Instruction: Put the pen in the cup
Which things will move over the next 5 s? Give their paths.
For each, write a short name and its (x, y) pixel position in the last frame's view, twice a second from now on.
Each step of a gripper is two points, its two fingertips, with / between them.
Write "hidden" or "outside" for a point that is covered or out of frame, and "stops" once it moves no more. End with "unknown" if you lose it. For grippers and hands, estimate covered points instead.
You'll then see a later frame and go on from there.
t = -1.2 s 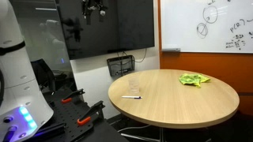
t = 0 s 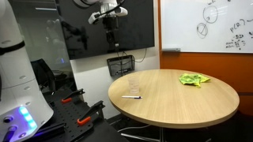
white pen with dark cap: (132, 97) (132, 97) (132, 97) (132, 97) (132, 97) (132, 97) (132, 97) (132, 97) (135, 97) (140, 94) (141, 89)
gripper: (117, 50)/(112, 49) (130, 73)/(129, 69) (134, 85)/(137, 80) (132, 89)/(137, 84) (134, 91)/(138, 85) (136, 96)/(138, 89) (137, 100)/(139, 94) (139, 99)/(141, 95) (140, 98)/(141, 96) (150, 96)/(150, 95) (150, 85)/(150, 84)

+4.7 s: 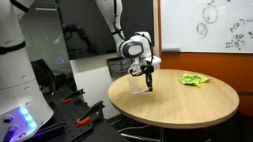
white pen with dark cap: (142, 92) (140, 86) (139, 82) (139, 79) (138, 79) (137, 78) (135, 69) (132, 66) (133, 68) (134, 71) (134, 82)
gripper: (151, 91)/(151, 90) (150, 81)/(149, 80) (147, 71)/(145, 70) (144, 70)/(142, 70) (142, 70)/(140, 70) (142, 70)/(140, 70) (138, 63)/(136, 63) (135, 58)/(133, 58) (135, 59)/(133, 59) (136, 64)/(135, 64) (140, 65)/(134, 65)

